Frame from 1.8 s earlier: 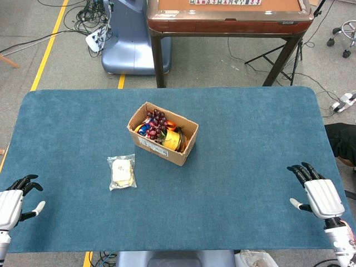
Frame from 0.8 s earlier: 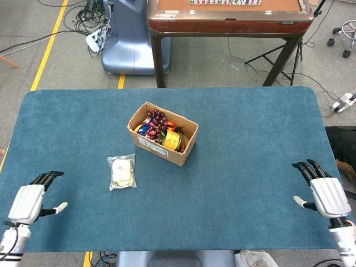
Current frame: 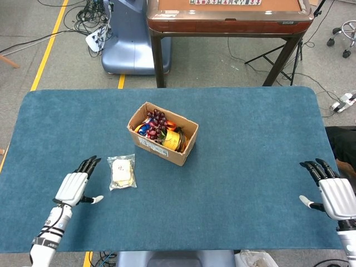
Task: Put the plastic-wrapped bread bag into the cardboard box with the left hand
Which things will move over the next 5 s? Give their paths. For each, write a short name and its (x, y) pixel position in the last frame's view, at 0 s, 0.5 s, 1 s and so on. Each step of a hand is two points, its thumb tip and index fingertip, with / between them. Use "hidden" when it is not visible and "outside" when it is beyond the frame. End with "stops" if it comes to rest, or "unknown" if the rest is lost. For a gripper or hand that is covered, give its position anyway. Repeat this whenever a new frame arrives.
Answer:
left robot hand: (103, 197)/(101, 159) (112, 194)/(111, 156) (113, 192)/(112, 156) (112, 189)/(110, 154) (107, 183)/(104, 149) (103, 178)/(99, 142) (111, 182)/(110, 146) (115, 185)/(114, 149) (114, 183)/(112, 148) (115, 183)/(114, 148) (121, 186)/(120, 151)
right robot hand: (300, 196)/(300, 163) (303, 196)/(304, 162) (304, 196)/(306, 162) (305, 196)/(307, 162) (305, 196)/(306, 162) (306, 196)/(308, 162) (308, 197)/(310, 162) (309, 197)/(312, 162) (309, 197)/(312, 162) (310, 198)/(313, 163) (312, 198)/(315, 163)

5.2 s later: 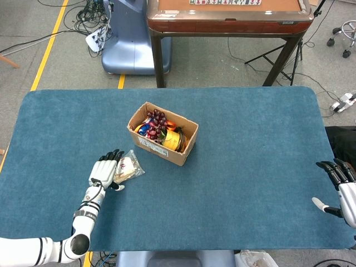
plastic-wrapped bread bag: (124, 169) (124, 169) (124, 168) (118, 165) (105, 159) (94, 146) (94, 132) (123, 131) (152, 135) (160, 135) (163, 135)
left robot hand: (123, 187)/(123, 152) (122, 185)/(120, 151) (120, 181)/(118, 158) (114, 178)/(110, 155) (99, 173)/(95, 149) (88, 161)/(84, 136) (85, 147)/(84, 120) (112, 144)/(117, 117) (139, 145)/(147, 118) (147, 144)/(156, 117) (145, 140)/(158, 112)
right robot hand: (313, 199)/(316, 163) (313, 198)/(317, 163) (312, 198)/(315, 164) (312, 198)/(315, 163) (311, 199)/(314, 164) (311, 199)/(313, 164) (309, 200)/(310, 166) stops

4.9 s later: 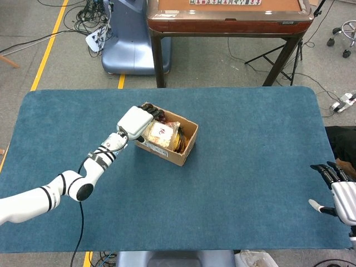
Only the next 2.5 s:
plastic-wrapped bread bag: (161, 135) (170, 139) (175, 141) stops
left robot hand: (147, 141)/(160, 113) (136, 136)/(148, 107) (113, 141)/(122, 110) (77, 165)/(81, 135) (66, 194)/(66, 165) (52, 208)/(50, 181)

